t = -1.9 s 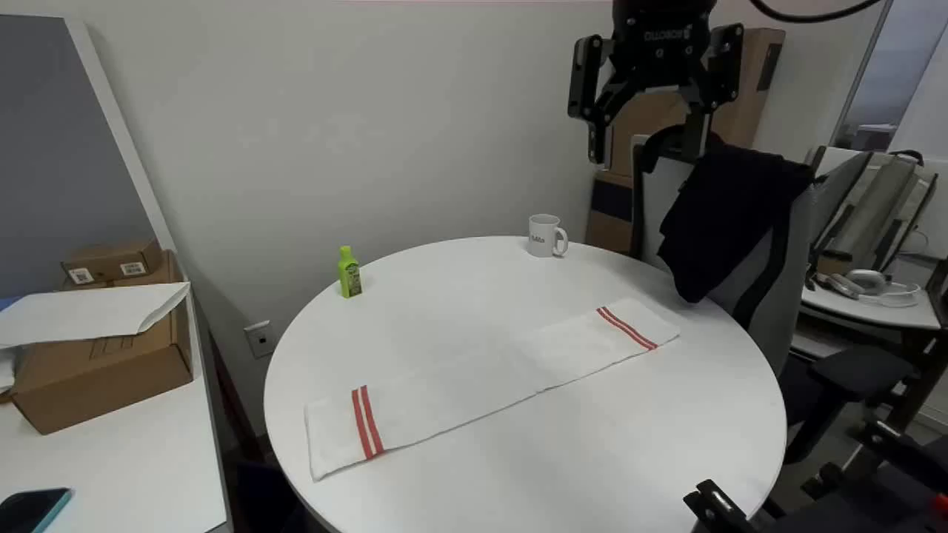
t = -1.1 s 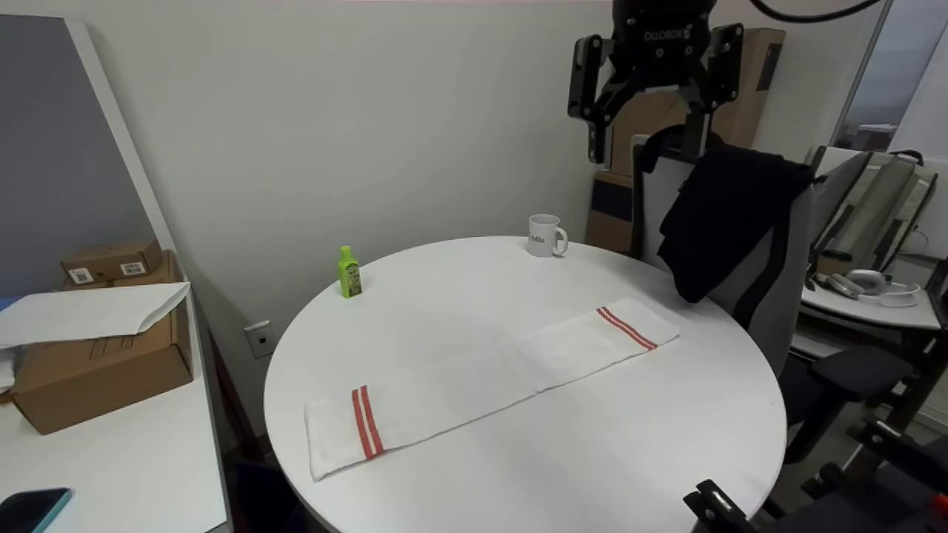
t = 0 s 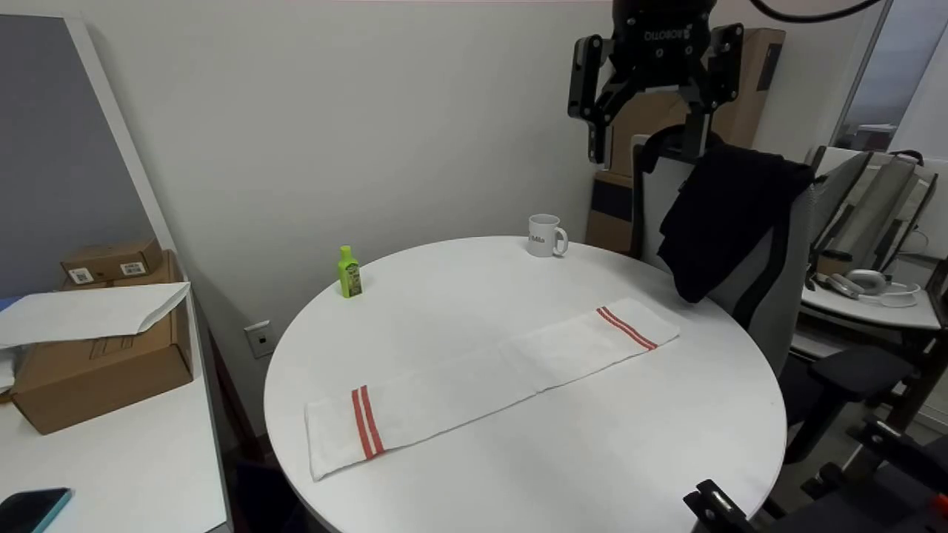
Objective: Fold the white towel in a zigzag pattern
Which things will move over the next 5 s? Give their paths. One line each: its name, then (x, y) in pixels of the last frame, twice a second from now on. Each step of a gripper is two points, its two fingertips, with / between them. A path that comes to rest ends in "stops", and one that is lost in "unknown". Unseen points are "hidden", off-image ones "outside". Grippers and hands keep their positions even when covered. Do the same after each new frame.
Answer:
gripper: (688, 155)/(606, 168) (688, 155)/(606, 168) (688, 155)/(606, 168) (688, 155)/(606, 168) (688, 155)/(606, 168) (688, 155)/(606, 168) (688, 155)/(606, 168) (688, 155)/(606, 168) (703, 147)/(623, 164) (725, 92)/(651, 102) (757, 105)/(683, 110)

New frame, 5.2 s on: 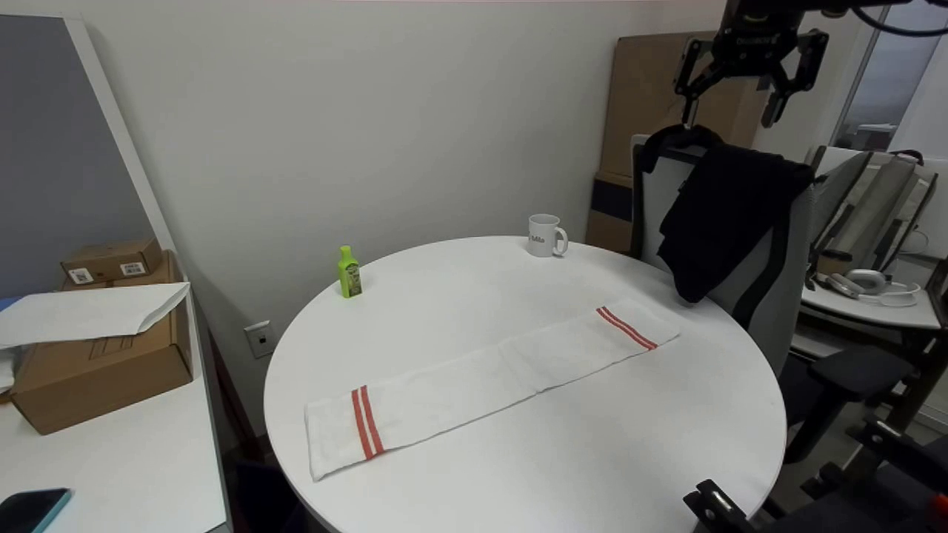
gripper: (762, 124)/(689, 126) (743, 198)/(679, 197) (718, 219)/(661, 217) (704, 253)/(651, 246) (709, 307)/(656, 299) (715, 323)/(662, 315) (720, 321)/(668, 313) (721, 340)/(681, 333) (712, 340)/(691, 336) (708, 323)/(663, 314) (679, 314)/(633, 307)

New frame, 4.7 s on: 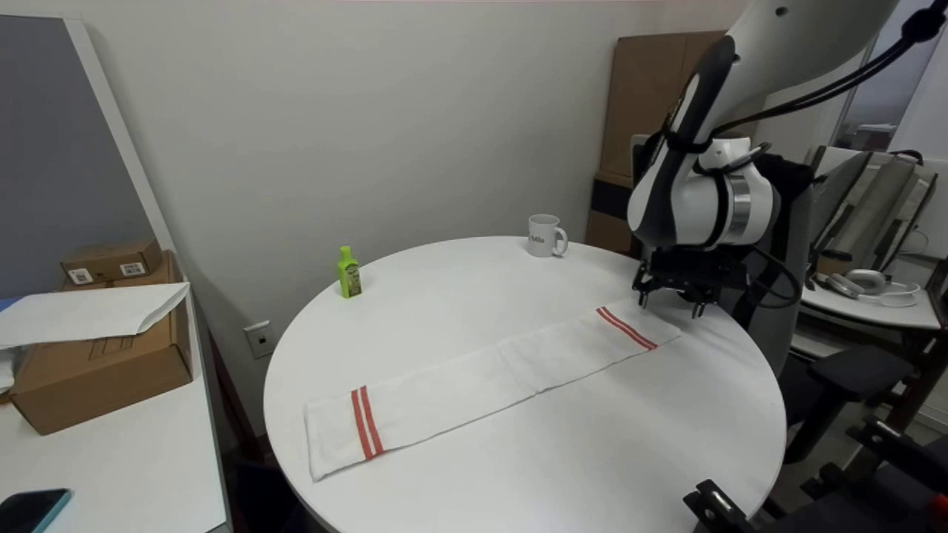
white towel with red stripes: (486, 382) (486, 382) (486, 382) (493, 381) (501, 380) (501, 378) (495, 372) (514, 340) (550, 290) (575, 261) (547, 253)
gripper: (692, 315)/(645, 307) (676, 318)/(629, 311) (678, 327)/(632, 319) (698, 334)/(653, 325) (694, 335)/(675, 331) (682, 323)/(676, 322) (640, 255)/(634, 254) (606, 162)/(600, 161) (626, 70)/(618, 70) (614, 60)/(607, 60) (547, 52)/(539, 53)

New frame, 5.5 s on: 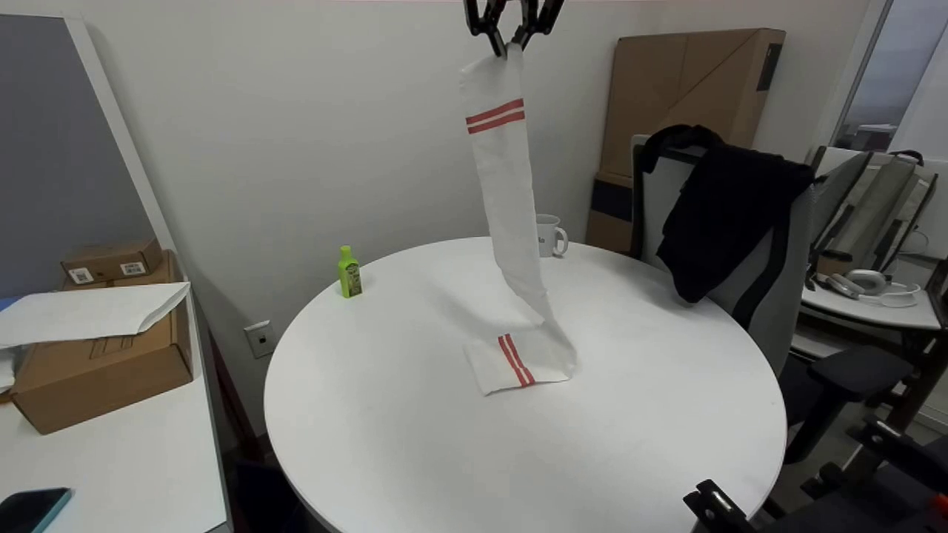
white towel with red stripes: (517, 247) (497, 259) (477, 272) (465, 288) (473, 319) (488, 328) (495, 312) (507, 308) (523, 308) (526, 311) (516, 304)
gripper: (509, 62)/(501, 62) (470, 109)/(462, 110) (424, 104)/(416, 104) (418, 131)/(410, 131) (462, 182)/(455, 182) (498, 208)/(491, 209) (520, 181)/(514, 182) (540, 169)/(534, 171) (572, 169)/(566, 172) (563, 175)/(558, 180) (533, 168)/(530, 173)

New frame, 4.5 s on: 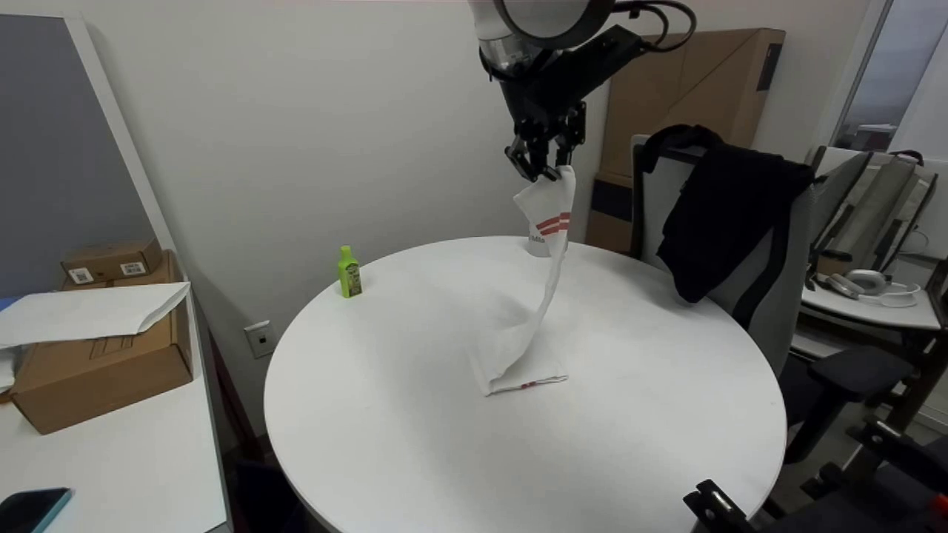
white towel with red stripes: (526, 311) (516, 303) (510, 300) (506, 299) (513, 305) (523, 312) (527, 324) (524, 337) (522, 344) (511, 341) (500, 341)
gripper: (561, 176)/(556, 180) (532, 166)/(529, 171) (520, 148)/(518, 153) (487, 158)/(486, 163) (497, 172)/(498, 177) (520, 208)/(522, 212) (525, 242)/(527, 246) (521, 269)/(520, 274) (511, 287)/(508, 291) (484, 283)/(478, 285) (458, 276)/(451, 276)

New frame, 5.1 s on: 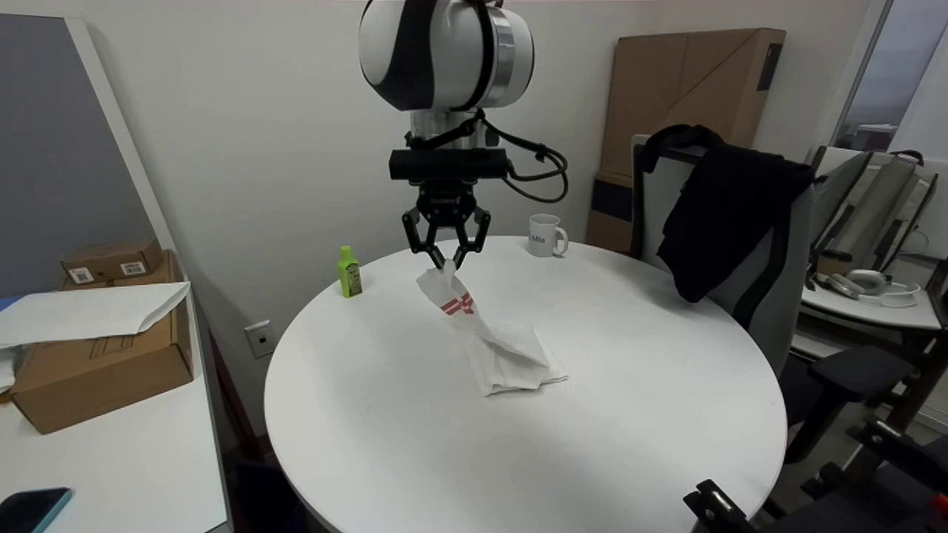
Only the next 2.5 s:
white towel with red stripes: (498, 342) (495, 350) (502, 351) (510, 352) (520, 355) (527, 363)
gripper: (453, 275)/(446, 275) (449, 305)/(443, 304) (488, 305)/(482, 304) (531, 321)/(524, 320) (571, 317)/(564, 317) (592, 318)/(564, 325)

